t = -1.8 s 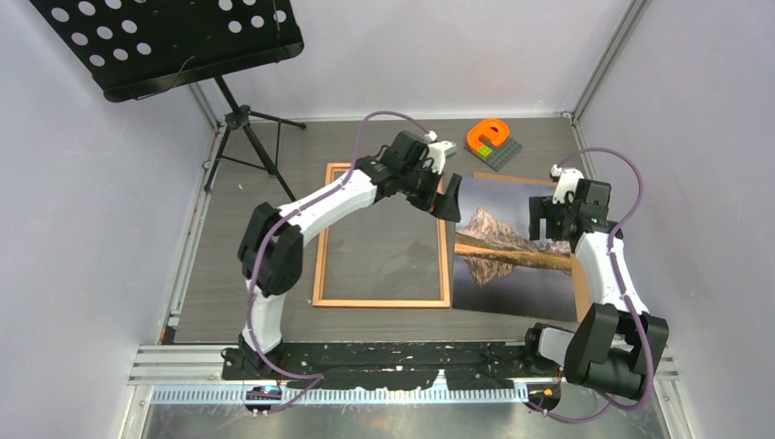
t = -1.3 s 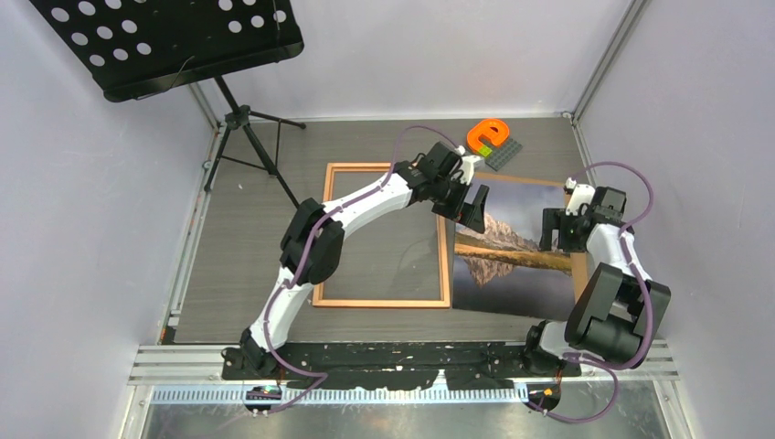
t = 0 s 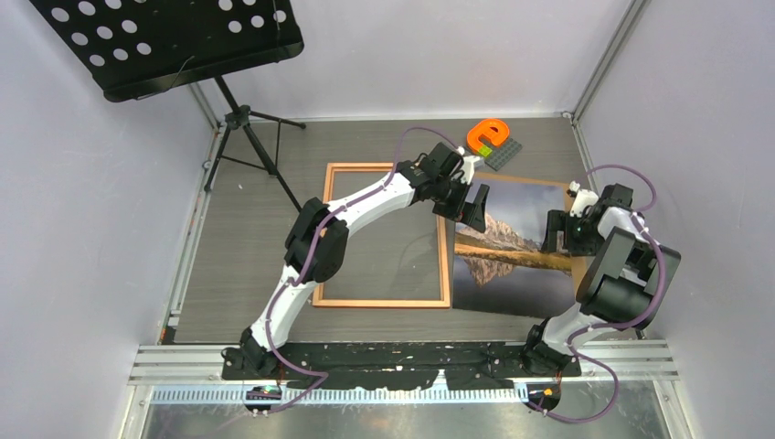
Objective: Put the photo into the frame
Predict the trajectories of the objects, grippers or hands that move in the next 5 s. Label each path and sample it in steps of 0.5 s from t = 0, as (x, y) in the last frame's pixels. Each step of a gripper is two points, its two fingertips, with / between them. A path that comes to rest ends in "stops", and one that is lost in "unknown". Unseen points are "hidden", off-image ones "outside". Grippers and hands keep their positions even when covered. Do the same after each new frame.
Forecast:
robot's left gripper: (460, 221)/(485, 230) (459, 225)/(485, 232) (453, 231)/(481, 239) (456, 239)/(484, 245) (455, 244)/(485, 248) (458, 246)/(488, 249) (459, 243)/(487, 246) (462, 244)/(487, 247) (460, 247)/(485, 249) (467, 244)/(490, 242) (463, 252)/(486, 250)

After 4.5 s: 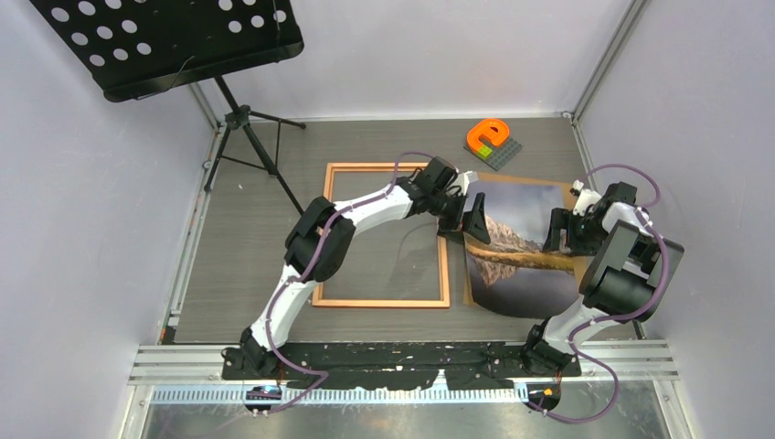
mountain landscape photo: (518, 249) (516, 250) (518, 249) (515, 245) (487, 222) (447, 213) (419, 248) (412, 257) stops
robot's left gripper: (467, 243)/(490, 242) (463, 252)/(486, 250) (479, 254)/(492, 251) (479, 254)/(479, 254) (465, 218)/(465, 218) (407, 186)/(408, 186) (369, 190)/(369, 190) (356, 208)/(377, 217) (368, 225)/(388, 230) (375, 233)/(394, 236) (379, 238)/(396, 240)
robot's right gripper: (543, 250)/(570, 254) (543, 250)/(570, 254) (543, 250)/(570, 254) (543, 249)/(569, 253) (536, 226)/(564, 229) (480, 181)/(505, 175) (441, 177)/(463, 173) (457, 222)/(483, 216) (489, 236)/(516, 233) (483, 244)/(506, 246) (474, 239)/(492, 246)

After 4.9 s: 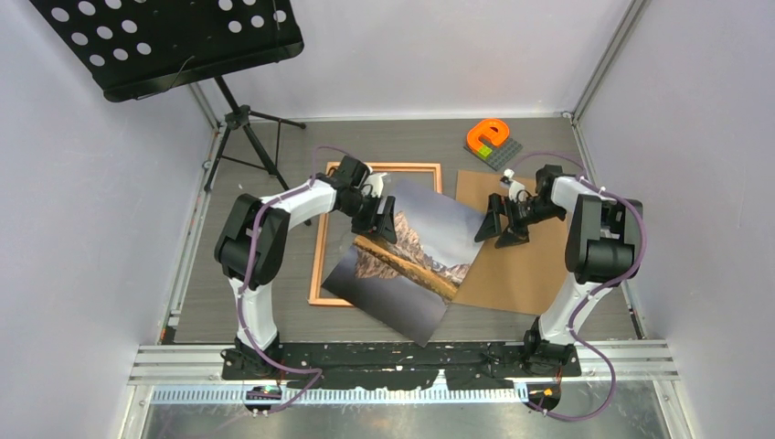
mountain landscape photo: (408, 256) (403, 257) (401, 256) (399, 256) (399, 255) (404, 246) (411, 235) (418, 226) (418, 223) (418, 218) (418, 216)
brown backing board: (513, 243) (502, 243) stops
robot's left gripper: (379, 239)/(396, 240) (380, 239)/(397, 240) (381, 238)/(398, 240) (381, 238)/(398, 239) (383, 239)/(399, 241) (381, 234)/(402, 237) (425, 200)/(455, 222) (442, 209)/(469, 235) (450, 213)/(473, 240) (454, 217)/(466, 233) (458, 221)/(461, 224)
robot's right gripper: (475, 240)/(494, 246) (472, 236)/(485, 245) (469, 230)/(479, 241) (469, 224)/(475, 231) (467, 222)/(470, 227) (472, 214)/(472, 214) (478, 195)/(478, 195) (479, 189)/(480, 190) stops

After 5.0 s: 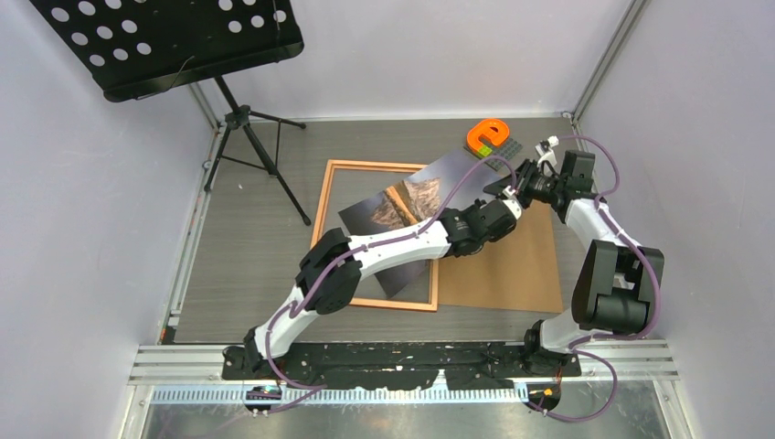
mountain landscape photo: (418, 216) (418, 214) (418, 212) (402, 197) (376, 196) (377, 212) (355, 206) (343, 206) (343, 212) (352, 222) (362, 226)
robot's left gripper: (458, 221)/(461, 224) (460, 218)/(460, 219) (449, 202)/(450, 203) (424, 167)/(424, 167) (382, 161)/(382, 161) (365, 171)/(366, 171) (341, 158)/(341, 157) (325, 156)/(326, 155) (321, 162)/(321, 161) (320, 177)/(320, 177) (324, 189)/(325, 188)
robot's right gripper: (484, 190)/(485, 191) (483, 183)/(494, 196) (504, 168)/(518, 181) (512, 163)/(527, 176) (511, 170)/(525, 184) (511, 171)/(526, 184) (510, 173)/(525, 187) (510, 175)/(525, 188) (510, 175)/(525, 189) (509, 176)/(524, 190) (505, 179)/(521, 192)

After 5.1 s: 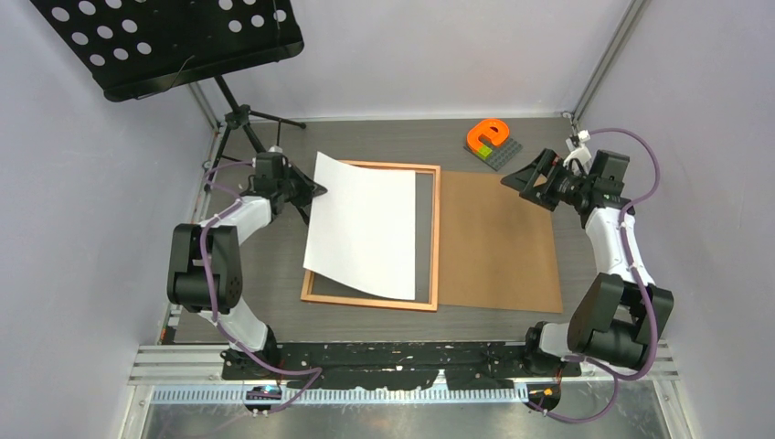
mountain landscape photo: (363, 227) (370, 229) (375, 230) stops
robot's left gripper: (325, 189)/(325, 189) (332, 194)/(333, 194) (338, 191)/(338, 191) (343, 193)/(343, 193) (342, 193)/(343, 193) (342, 194)/(342, 193) (339, 196)/(343, 193) (329, 202)/(348, 190) (322, 198)/(347, 185) (345, 204)/(374, 200) (375, 221)/(403, 225)
robot's right gripper: (503, 181)/(520, 193) (498, 185)/(515, 197) (496, 186)/(514, 198) (496, 187)/(514, 198) (496, 187)/(514, 198) (496, 187)/(514, 198) (496, 187)/(514, 198) (496, 187)/(514, 198) (496, 190)/(514, 201) (496, 202)/(518, 211) (496, 211)/(518, 219)

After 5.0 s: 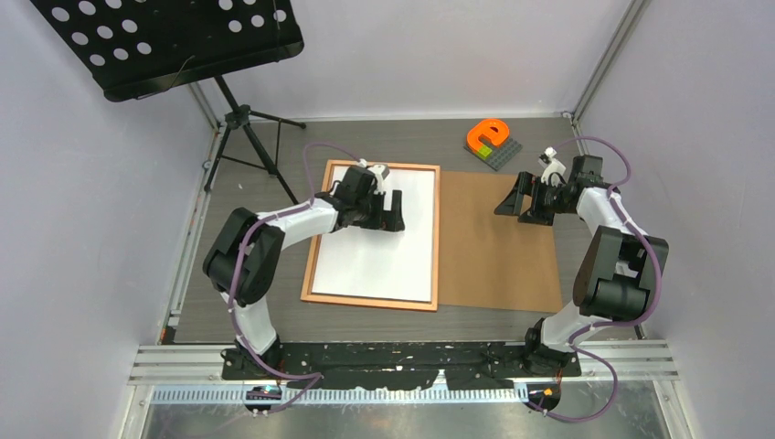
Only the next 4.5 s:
robot's left gripper: (375, 222)/(403, 226) (375, 225)/(402, 229) (373, 225)/(401, 228) (371, 225)/(399, 227) (371, 222)/(399, 225) (378, 202)/(407, 207) (435, 222)/(460, 233) (450, 235)/(476, 247) (442, 228)/(471, 239) (438, 229)/(467, 243)
robot's right gripper: (496, 211)/(518, 219) (496, 212)/(517, 220) (496, 212)/(516, 220) (496, 212)/(516, 220) (499, 213)/(522, 222) (511, 219)/(538, 225) (524, 229)/(556, 229) (528, 237)/(559, 234) stops

